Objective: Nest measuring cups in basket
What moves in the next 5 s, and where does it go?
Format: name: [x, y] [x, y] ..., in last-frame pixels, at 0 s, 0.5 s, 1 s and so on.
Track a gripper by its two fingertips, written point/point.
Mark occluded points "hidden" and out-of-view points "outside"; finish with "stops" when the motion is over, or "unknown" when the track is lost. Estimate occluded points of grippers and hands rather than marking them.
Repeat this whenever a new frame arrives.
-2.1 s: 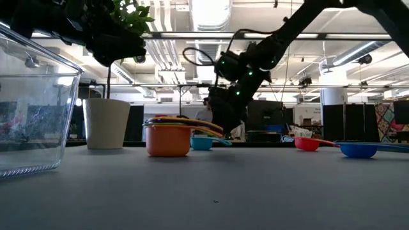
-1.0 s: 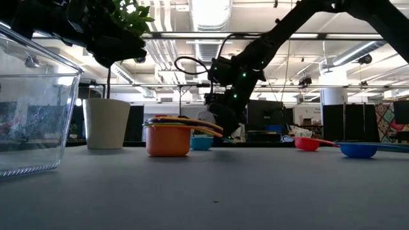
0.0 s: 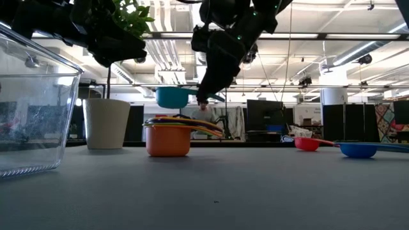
teal measuring cup: [179, 97] [176, 121] [176, 126] stops
red measuring cup: [311, 144] [311, 144] [311, 144] [311, 144] [308, 142] [305, 139] [272, 109] [262, 133] [277, 145] [279, 146] [270, 138]
robot's left gripper: [147, 54]/[146, 47] [147, 54]/[146, 47] [147, 54]/[146, 47] [148, 51]/[147, 44] [148, 51]/[147, 44] [148, 51]/[147, 44] [148, 51]/[147, 44] [146, 46]/[145, 38] stops
robot's right gripper: [199, 97]/[199, 99] [199, 105]/[199, 108] [256, 107]/[258, 108] [311, 121]/[317, 120] [321, 140]/[332, 135] [318, 143]/[322, 141] [283, 111]/[286, 112] [243, 90]/[243, 90] [243, 113]/[243, 114] [281, 134]/[285, 133] [280, 143]/[283, 143]

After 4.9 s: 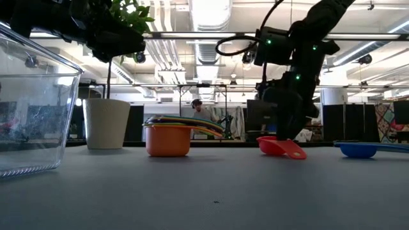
red measuring cup: [279, 146] [237, 107] [203, 91] [185, 106] [178, 122] stops
robot's left gripper: [145, 48]/[144, 40] [144, 46]/[144, 39] [133, 39]/[132, 35] [128, 31]/[126, 27] [127, 26]/[125, 21] [129, 27]/[126, 22] [130, 29]/[127, 24] [138, 51]/[138, 46] [139, 50]/[139, 46] [139, 50]/[138, 46] [138, 54]/[137, 50]
robot's right gripper: [279, 143]/[283, 143] [248, 113]/[248, 113] [191, 82]/[191, 82] [176, 100]/[176, 100] [172, 108]/[170, 108] [233, 94]/[231, 97] [315, 91]/[314, 94] [340, 103]/[339, 104] [333, 99]/[333, 100] [333, 101]/[334, 102] [345, 106]/[343, 109]

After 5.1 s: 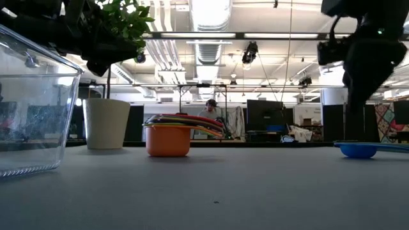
blue measuring cup: [366, 149] [364, 149] [363, 149] [360, 147] [347, 140] [282, 77] [197, 75] [174, 95] [177, 111] [178, 118] [179, 117]
robot's right gripper: [351, 110]/[349, 112] [394, 140]/[384, 136] [402, 156]/[391, 151] [400, 158]/[390, 152] [380, 146]/[376, 145] [299, 87]/[298, 91] [217, 92]/[216, 94] [193, 107]/[192, 108] [193, 111]/[193, 113] [194, 111]/[196, 115] [191, 130]/[194, 132]

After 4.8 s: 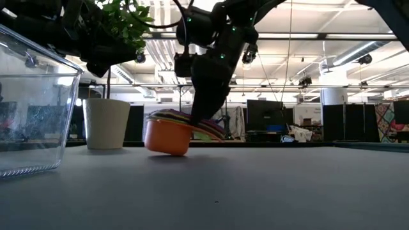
teal measuring cup: [176, 124] [177, 123] [177, 123] [177, 123] [177, 123] [177, 123] [177, 123] [175, 123] [170, 123] [164, 124] [162, 124]
red measuring cup: [178, 120] [179, 119] [179, 119] [179, 119] [179, 119] [179, 119] [179, 119] [177, 120] [172, 120] [166, 120] [164, 120]
blue measuring cup: [179, 117] [180, 117] [180, 117] [180, 117] [180, 117] [180, 117] [180, 117] [178, 117] [173, 117] [167, 117] [165, 117]
orange measuring cup: [172, 137] [171, 134] [171, 134] [171, 134] [171, 134] [171, 134] [171, 134] [169, 134] [165, 137] [161, 139] [159, 140]
green measuring cup: [173, 132] [172, 130] [172, 130] [172, 130] [172, 130] [172, 130] [172, 130] [170, 130] [165, 132] [160, 134] [158, 134]
purple measuring cup: [174, 129] [174, 127] [174, 127] [174, 127] [174, 127] [174, 127] [174, 127] [172, 128] [167, 129] [162, 130] [160, 130]
yellow measuring cup: [175, 126] [176, 125] [176, 125] [176, 125] [176, 125] [176, 125] [176, 125] [174, 125] [168, 126] [163, 126] [161, 127]
robot's left gripper: [137, 56]/[136, 52] [137, 57]/[136, 53] [138, 50]/[137, 46] [139, 63]/[138, 58] [147, 67]/[146, 62] [161, 68]/[161, 64] [188, 87]/[189, 83] [182, 98]/[184, 95] [164, 103]/[165, 99] [155, 111]/[156, 108] [156, 96]/[158, 92]
robot's right gripper: [194, 126]/[197, 129] [189, 131]/[192, 133] [192, 118]/[194, 120] [207, 93]/[208, 97] [207, 94]/[207, 97] [224, 105]/[223, 101] [223, 99]/[222, 96] [239, 92]/[237, 91] [222, 75]/[221, 78] [203, 111]/[198, 107] [191, 114]/[185, 110]

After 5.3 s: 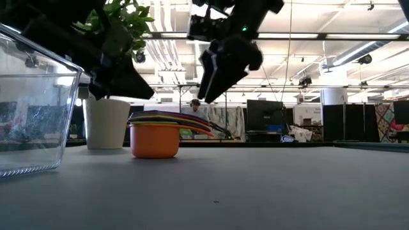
teal measuring cup: [162, 124] [162, 124] [162, 124] [162, 124] [162, 122] [165, 124] [165, 124] [165, 124] [165, 124] [164, 124] [161, 116]
red measuring cup: [164, 120] [164, 120] [164, 120] [164, 120] [163, 118] [166, 120] [166, 120] [166, 120] [166, 120] [165, 120] [161, 112]
blue measuring cup: [165, 117] [165, 117] [165, 117] [165, 117] [163, 111] [167, 117] [167, 117] [167, 117] [167, 117] [166, 117] [162, 109]
robot's left gripper: [151, 96]/[154, 94] [159, 110]/[162, 108] [160, 132]/[163, 130] [169, 134]/[170, 134] [178, 143]/[178, 142] [175, 135]/[175, 135] [157, 94]/[157, 94] [154, 78]/[154, 77] stops
robot's right gripper: [207, 103]/[200, 98] [221, 116]/[216, 115] [219, 130]/[219, 130] [202, 134]/[202, 134] [197, 131]/[197, 131] [209, 133]/[209, 133] [207, 111]/[204, 110] [198, 108]/[191, 103] [196, 116]/[183, 112] [198, 142]/[184, 135] [196, 146]/[185, 140]

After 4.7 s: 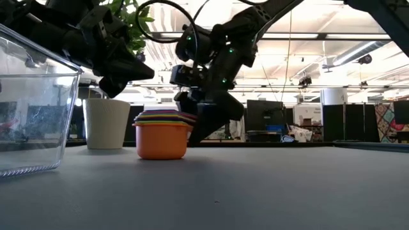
teal measuring cup: [164, 123] [159, 111] [154, 99] [149, 86] [143, 81] [143, 86] [151, 105] [151, 115] [157, 123] [160, 127] [160, 127]
red measuring cup: [164, 119] [159, 107] [154, 95] [150, 82] [144, 77] [144, 82] [152, 101] [152, 112] [158, 120] [161, 123] [161, 123]
blue measuring cup: [165, 116] [160, 104] [155, 91] [150, 79] [144, 74] [145, 79] [152, 97] [153, 108] [159, 117] [162, 120] [162, 120]
orange measuring cup: [163, 141] [158, 128] [152, 115] [147, 102] [141, 96] [141, 100] [150, 117] [150, 128] [155, 136] [157, 140] [157, 140]
green measuring cup: [163, 135] [158, 122] [153, 109] [148, 96] [142, 91] [142, 96] [150, 113] [151, 124] [156, 132] [158, 135] [158, 135]
purple measuring cup: [163, 130] [158, 118] [153, 105] [148, 93] [142, 87] [143, 92] [151, 110] [151, 121] [156, 129] [158, 132] [158, 132]
yellow measuring cup: [164, 127] [158, 114] [153, 102] [148, 89] [142, 84] [143, 89] [151, 107] [151, 118] [157, 126] [159, 129] [159, 129]
robot's left gripper: [155, 75]/[155, 74] [153, 76]/[153, 75] [153, 73]/[153, 72] [145, 64]/[145, 63] [132, 64]/[132, 64] [130, 66]/[130, 65] [130, 73]/[130, 73] [140, 67]/[140, 67] [151, 70]/[151, 68] [168, 88]/[170, 81] [185, 111]/[190, 108]
robot's right gripper: [191, 146]/[178, 138] [200, 147]/[193, 145] [199, 143]/[194, 141] [189, 117]/[185, 116] [181, 103]/[176, 103] [180, 112]/[178, 112] [187, 128]/[185, 127] [182, 126]/[182, 125] [198, 122]/[196, 122] [230, 78]/[228, 81] [257, 69]/[255, 74]

